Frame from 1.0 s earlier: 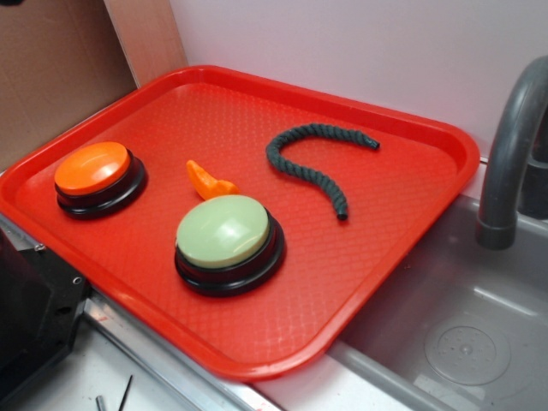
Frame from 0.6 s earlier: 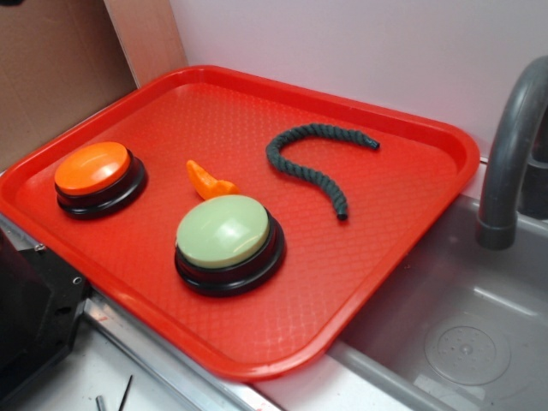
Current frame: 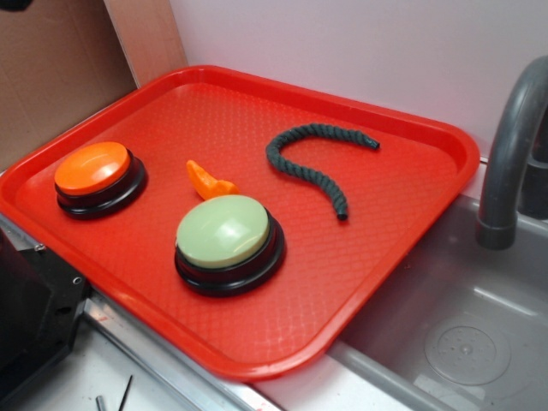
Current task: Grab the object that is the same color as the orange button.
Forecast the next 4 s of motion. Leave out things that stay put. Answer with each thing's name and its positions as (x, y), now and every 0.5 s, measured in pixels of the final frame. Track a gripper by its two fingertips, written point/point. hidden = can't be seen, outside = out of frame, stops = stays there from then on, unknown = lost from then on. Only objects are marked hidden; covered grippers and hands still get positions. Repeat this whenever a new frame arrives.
orange toy pepper: (210, 183) (210, 183) (210, 183) (210, 183) (210, 183) (221, 181) (213, 182) (187, 130) (160, 79)
robot's right gripper: outside/(22, 4) outside/(76, 11) (87, 107)/(168, 79) (153, 157)/(221, 129) (175, 217)/(241, 193) (198, 204)/(260, 183) (198, 193)/(239, 181) (198, 180)/(226, 174) (166, 82)/(194, 83)

